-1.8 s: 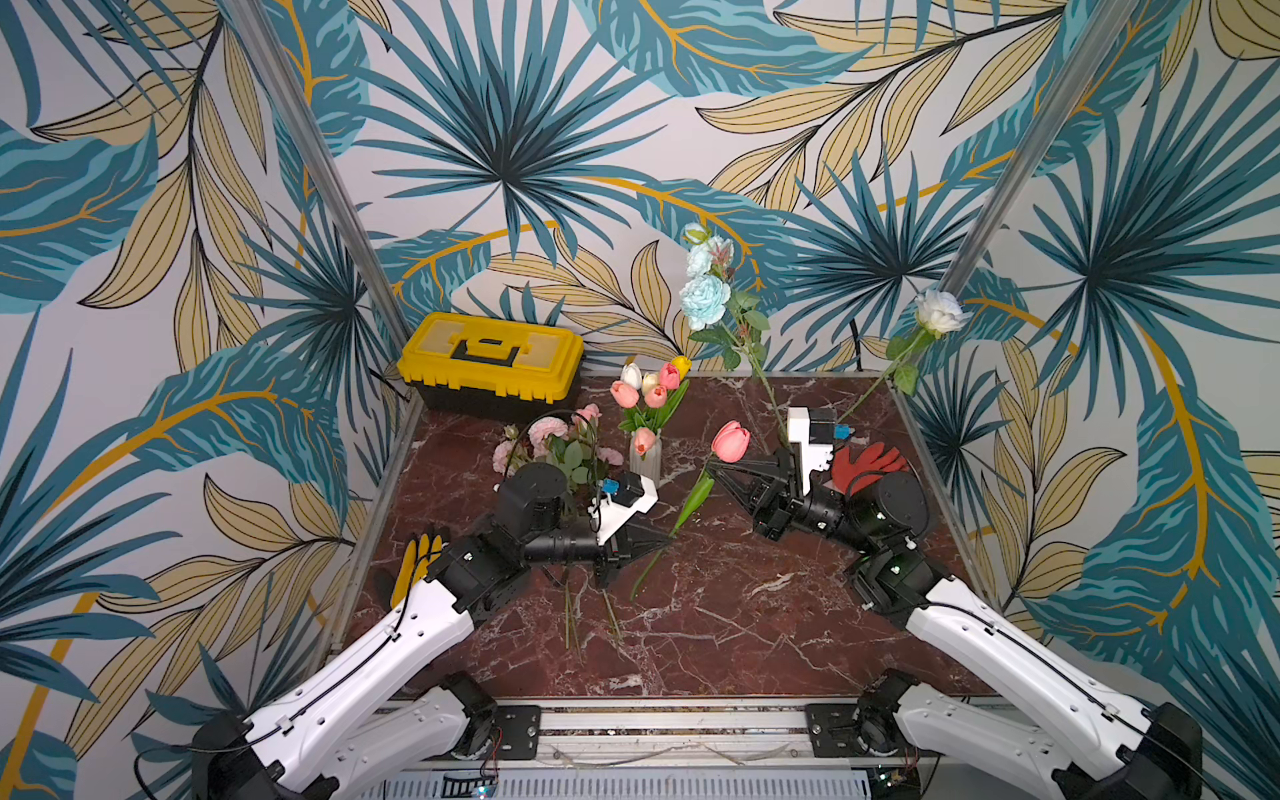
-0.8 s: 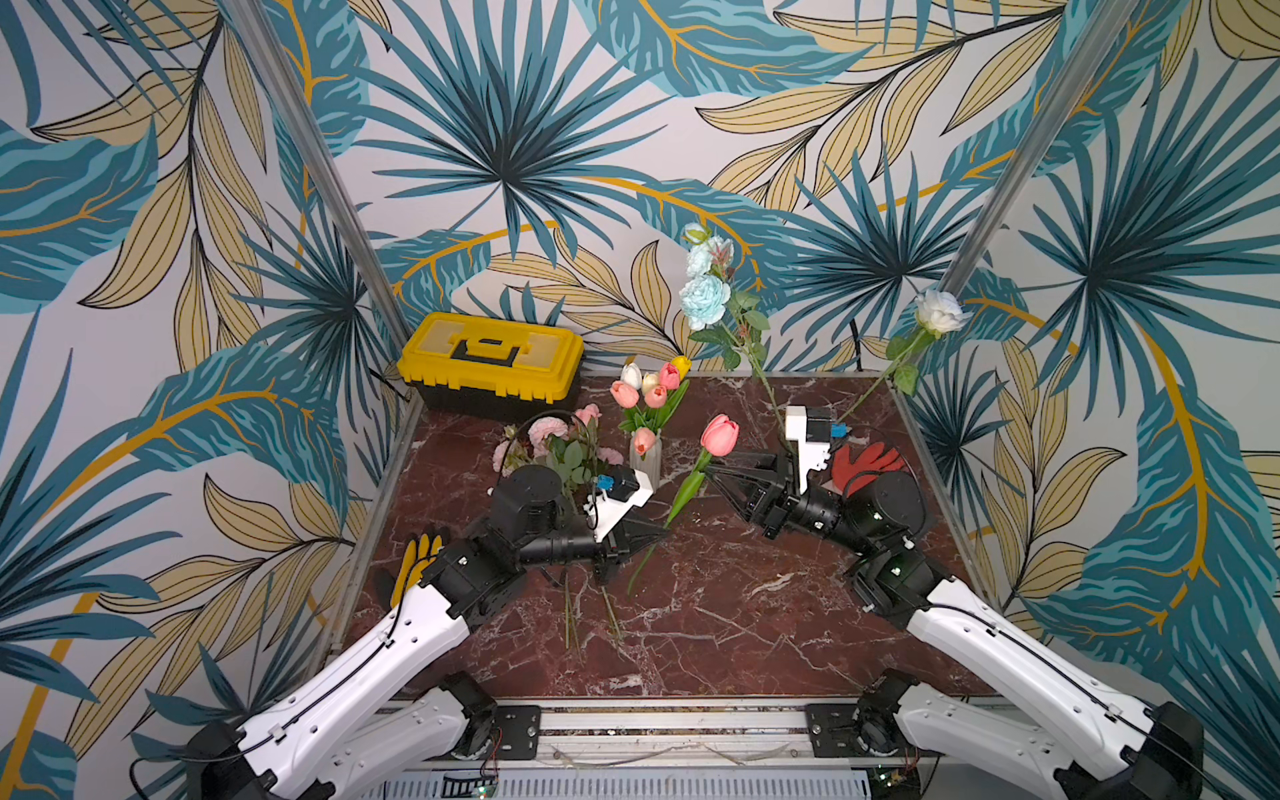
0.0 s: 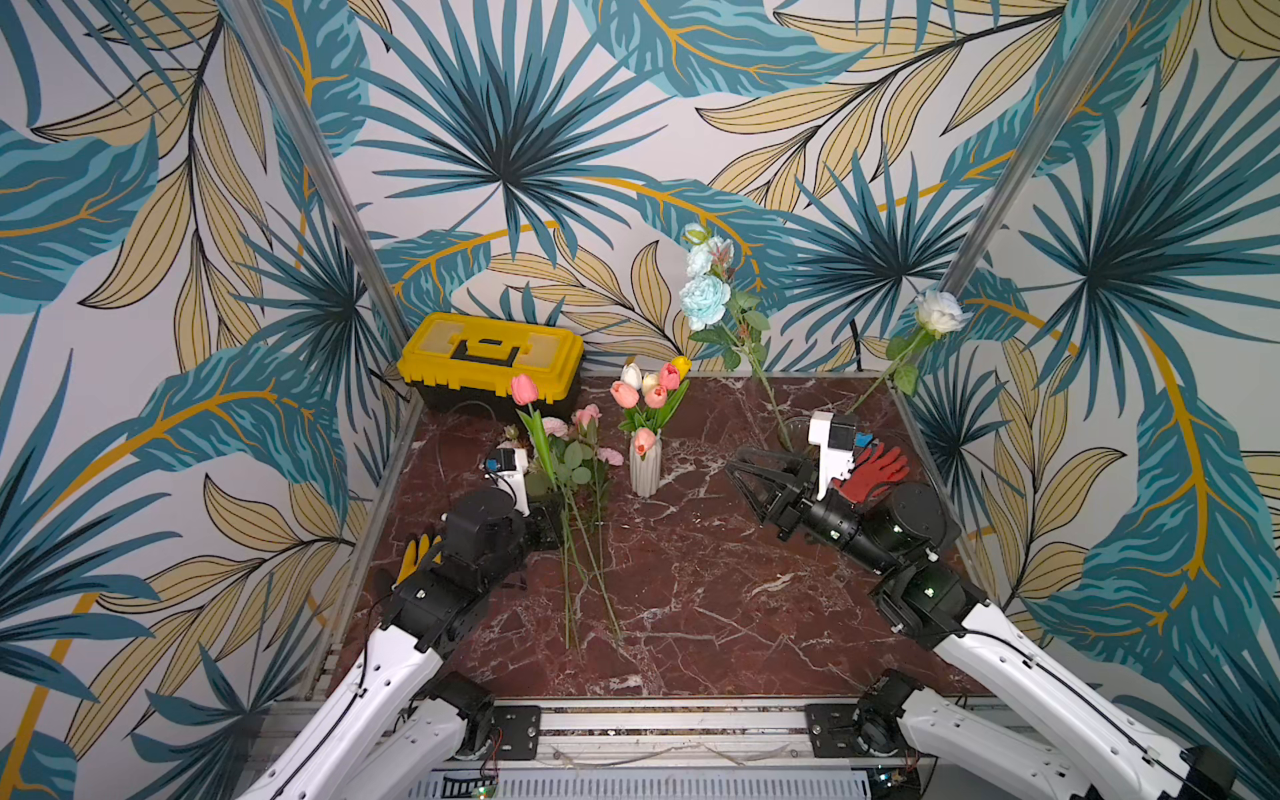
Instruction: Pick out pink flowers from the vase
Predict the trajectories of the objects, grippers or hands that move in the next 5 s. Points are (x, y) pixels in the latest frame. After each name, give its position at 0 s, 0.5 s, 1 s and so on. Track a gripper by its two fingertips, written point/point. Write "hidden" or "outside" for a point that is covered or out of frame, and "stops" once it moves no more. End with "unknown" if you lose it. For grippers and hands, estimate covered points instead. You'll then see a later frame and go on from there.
pink tulip: (544, 456) (596, 507) (609, 529) stops
left gripper: (558, 512)/(562, 516) (596, 538)/(601, 541) (609, 552)/(616, 553) (607, 559)/(618, 558) (594, 564)/(615, 560) (583, 557)/(606, 554) (557, 533)/(583, 534) (532, 520)/(558, 524) stops
right gripper: (732, 452)/(726, 470) (729, 460)/(724, 474) (727, 463)/(722, 477) (726, 464)/(722, 478) (726, 466)/(722, 480) (722, 469)/(718, 483) (700, 468)/(695, 483) (658, 446)/(652, 460) (649, 436)/(644, 448) (644, 433)/(641, 441) (646, 426)/(644, 432)

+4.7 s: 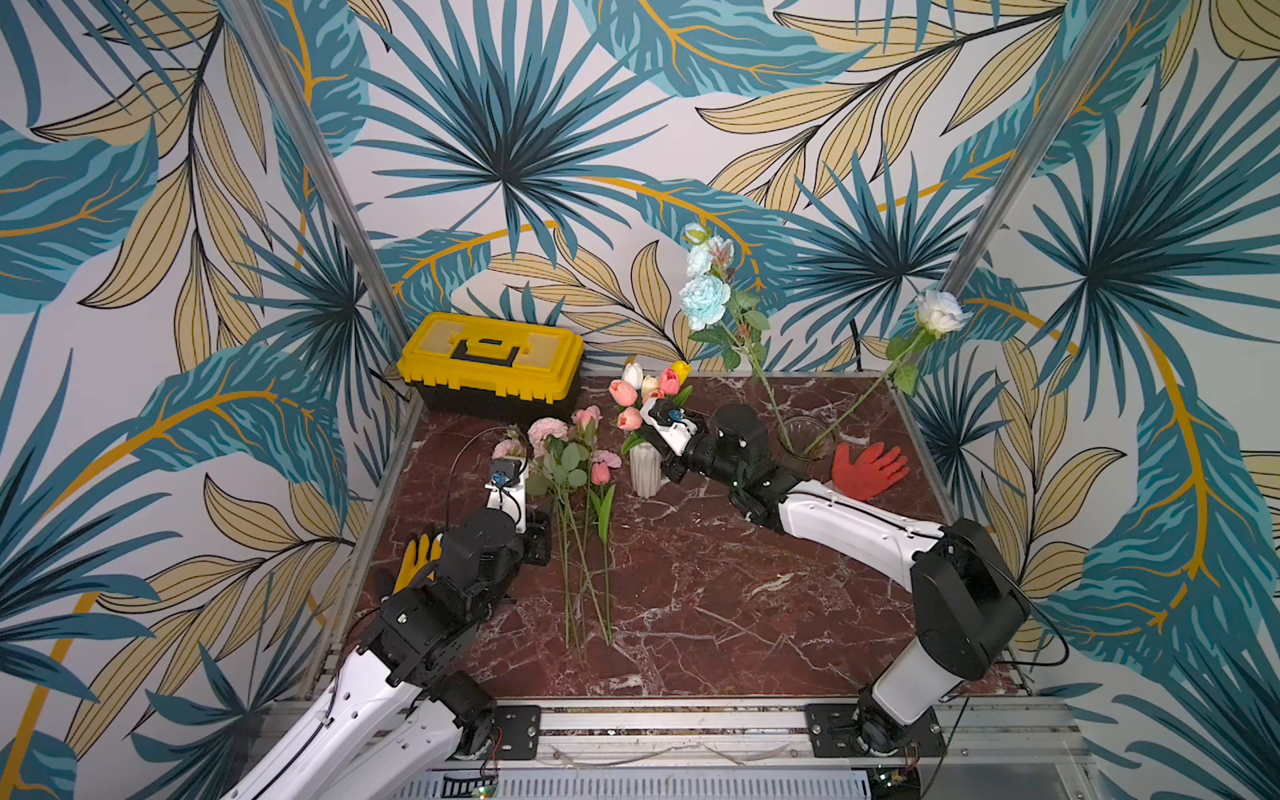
peach-pink tulip: (636, 436) (642, 430) (660, 420) (674, 445) (687, 478) (700, 512) (692, 512) (619, 492) (594, 502) (610, 514) (619, 523)
left gripper: (524, 526)/(552, 530) (524, 526)/(552, 530) (532, 526)/(560, 530) (572, 530)/(595, 539) (620, 535)/(637, 550) (668, 539)/(678, 561) (671, 543)/(676, 554) (613, 547)/(618, 552) (588, 559)/(594, 560) (604, 562)/(612, 562) (616, 564)/(624, 562)
right gripper: (642, 432)/(640, 438) (648, 422)/(646, 428) (670, 405)/(668, 411) (687, 427)/(685, 433) (702, 457)/(700, 463) (718, 488)/(716, 494) (724, 482)/(715, 498) (734, 472)/(725, 500) stops

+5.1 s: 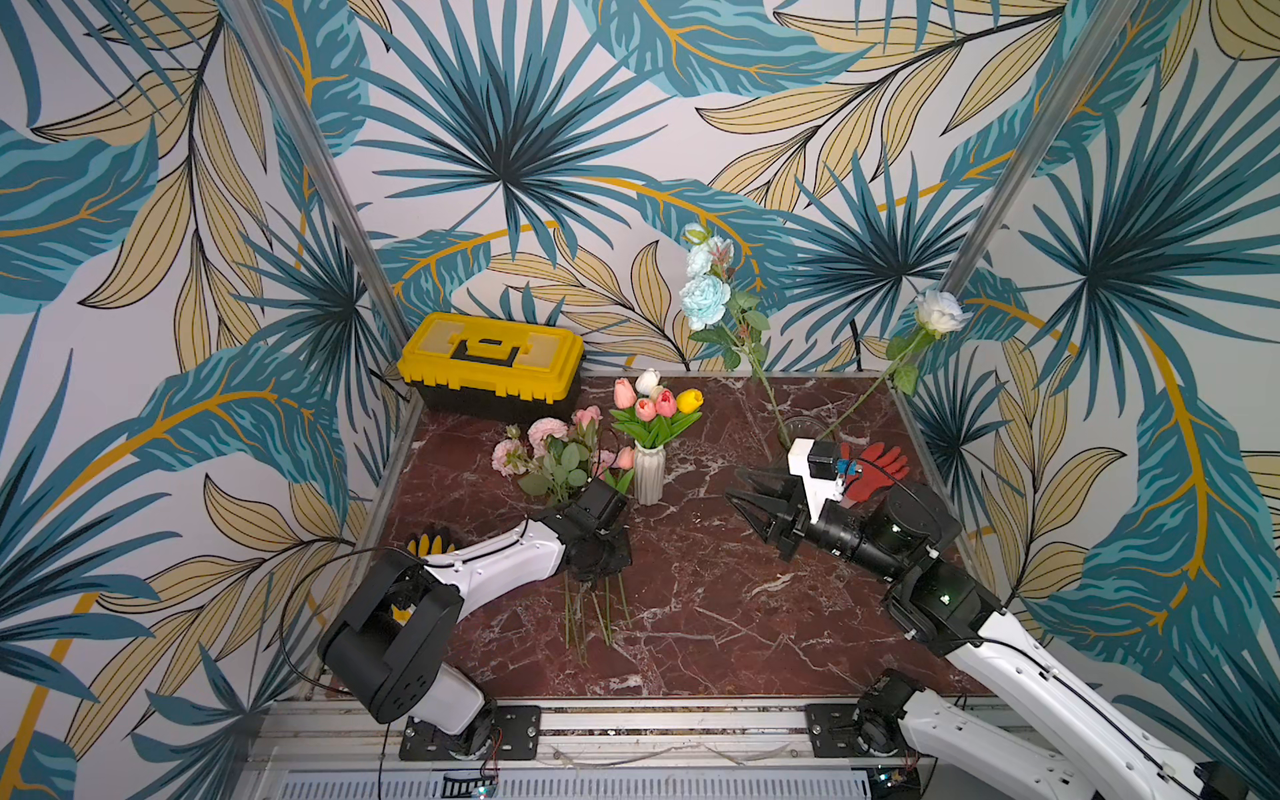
pink tulip: (660, 430) (660, 430) (660, 430) (660, 430) (660, 430) (660, 430) (659, 427) (662, 420) (670, 406) (697, 386) (690, 396)
left gripper: (618, 564)/(626, 562) (608, 568)/(626, 563) (597, 567)/(620, 562) (577, 556)/(602, 553) (552, 540)/(579, 541) (528, 525)/(556, 529) (525, 524)/(553, 528) (524, 524)/(552, 528) (525, 524)/(553, 528) (548, 516)/(574, 523) (560, 511)/(585, 520)
right gripper: (732, 466)/(724, 496) (732, 466)/(724, 496) (732, 464)/(724, 492) (719, 452)/(710, 475) (694, 434)/(685, 451) (670, 415)/(660, 428) (665, 414)/(661, 422) (669, 403)/(667, 409) (681, 381)/(679, 387) (714, 360)/(712, 366) (706, 375)/(704, 381)

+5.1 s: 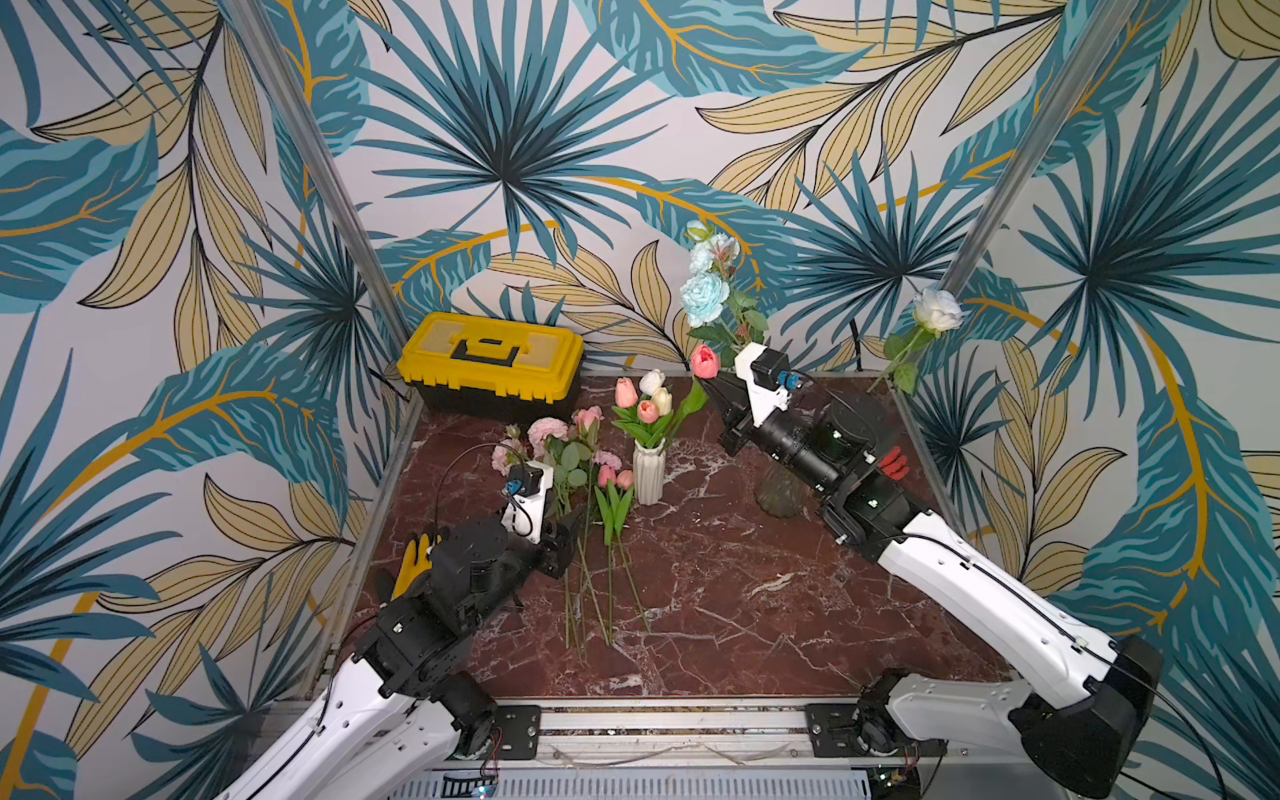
pink tulip: (686, 400) (674, 410) (678, 457) (678, 494) (657, 496) (625, 490) (599, 490) (606, 522) (610, 531) stops
left gripper: (562, 510)/(586, 520) (562, 510)/(588, 520) (612, 513)/(634, 533) (650, 519)/(661, 542) (645, 522)/(653, 537) (624, 522)/(631, 531) (606, 526)/(612, 530) (606, 548)/(612, 550) (606, 546)/(616, 550) (594, 542)/(612, 550) (566, 523)/(588, 531)
right gripper: (702, 380)/(700, 386) (684, 390)/(682, 396) (693, 427)/(691, 433) (696, 460)/(694, 466) (698, 464)/(694, 475) (704, 460)/(698, 481) (710, 456)/(702, 486) (710, 459)/(702, 489) (712, 461)/(703, 491) (716, 464)/(708, 494) (703, 451)/(695, 471)

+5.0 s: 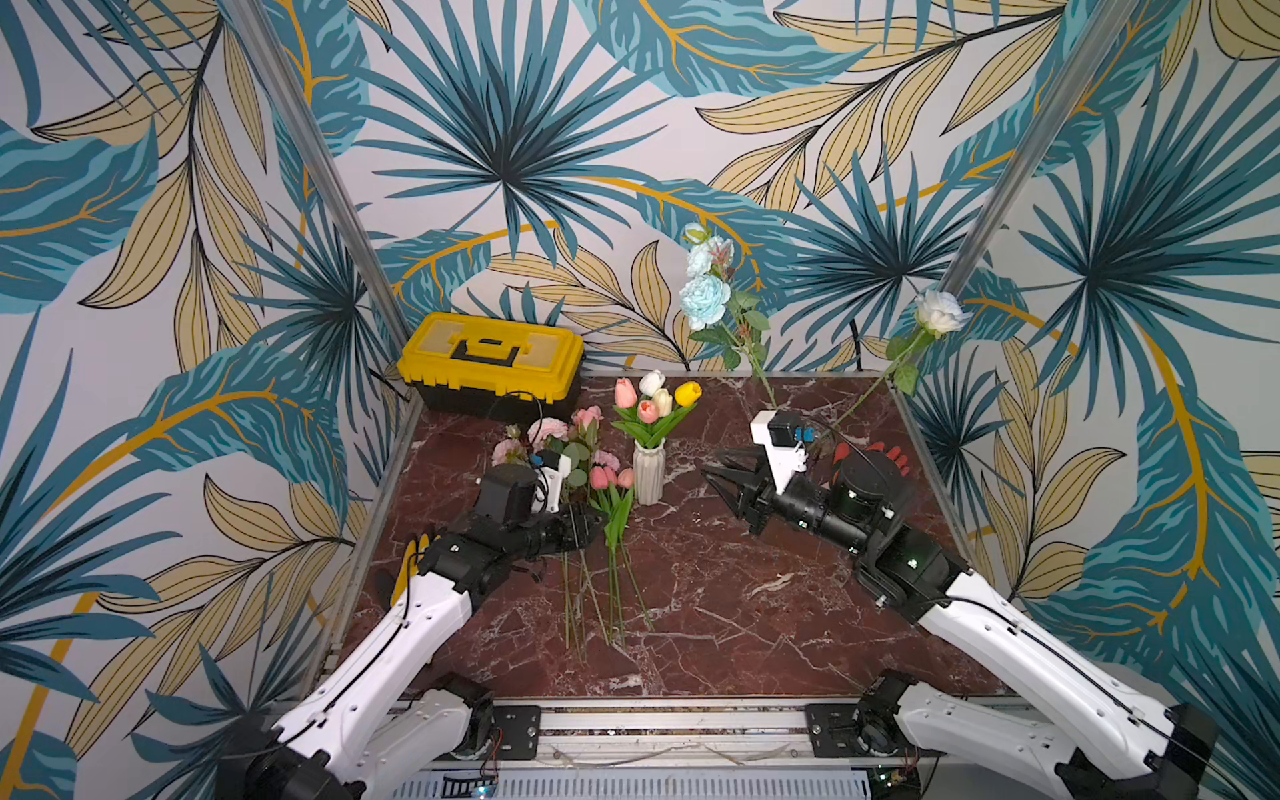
peach-pink tulip: (648, 432) (648, 432) (648, 432) (647, 432) (646, 432) (651, 421) (670, 402) (699, 403) (683, 481) (675, 503) (660, 498)
left gripper: (568, 524)/(590, 532) (536, 509)/(562, 515) (528, 514)/(554, 520) (527, 515)/(553, 521) (526, 516)/(552, 522) (529, 517)/(555, 523) (545, 519)/(570, 526) (576, 522)/(597, 532) (625, 522)/(639, 540) (649, 533)/(659, 550) (648, 541)/(652, 547)
right gripper: (706, 452)/(698, 472) (663, 441)/(653, 455) (652, 428)/(642, 440) (651, 426)/(643, 435) (648, 424)/(644, 430) (654, 409)/(652, 415) (678, 380)/(676, 386) (711, 382)/(709, 388) (691, 453)/(689, 459) (681, 469)/(679, 475) (687, 469)/(684, 481)

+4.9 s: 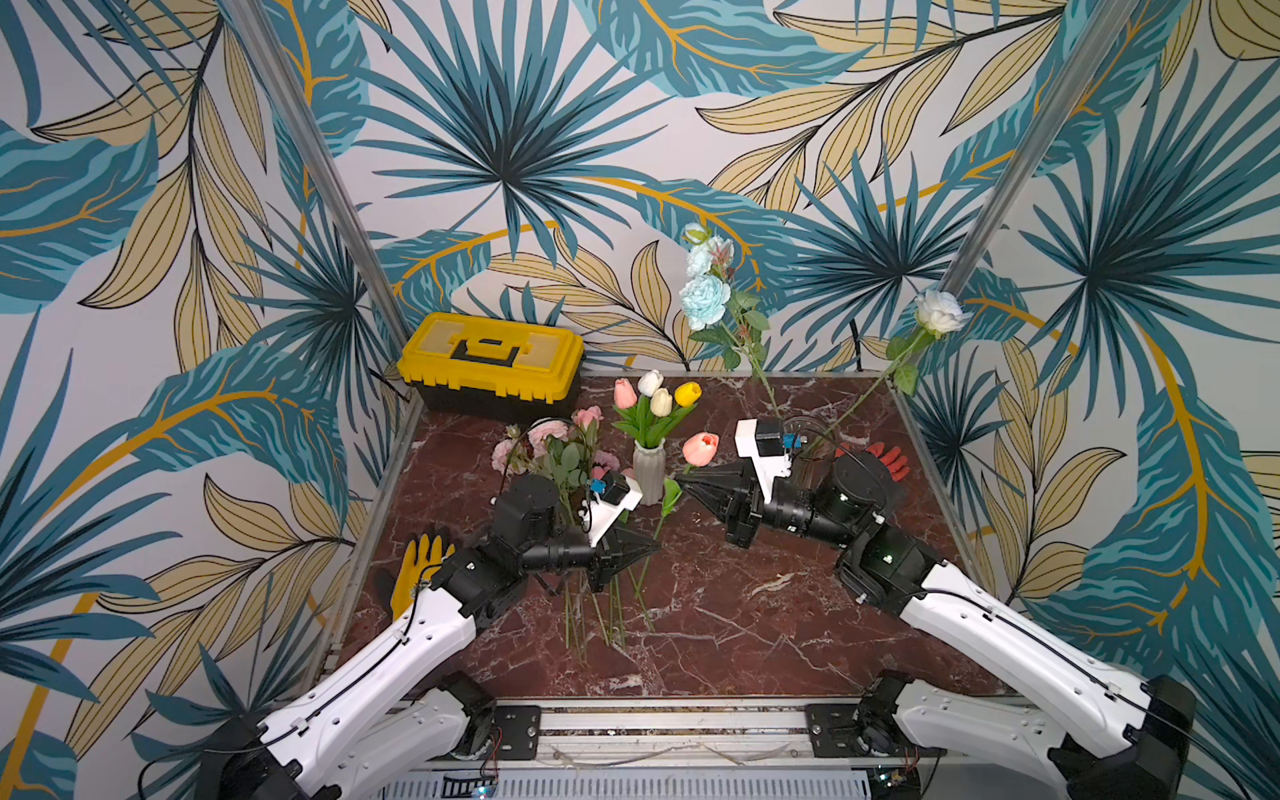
peach-pink tulip: (672, 504) (626, 483) (602, 501) (611, 523) (618, 534) stops
left gripper: (656, 540)/(660, 546) (625, 543)/(628, 549) (609, 556)/(614, 561) (615, 565)/(623, 567) (620, 563)/(631, 571) (597, 542)/(615, 552) (561, 527)/(585, 535) (537, 521)/(563, 527) stops
right gripper: (678, 470)/(676, 478) (712, 466)/(704, 490) (720, 471)/(711, 499) (719, 475)/(713, 503) (718, 474)/(713, 501) (714, 473)/(709, 493) (679, 464)/(673, 482) (646, 444)/(639, 459) (633, 426)/(624, 438) (630, 417)/(622, 427) (628, 415)/(624, 421)

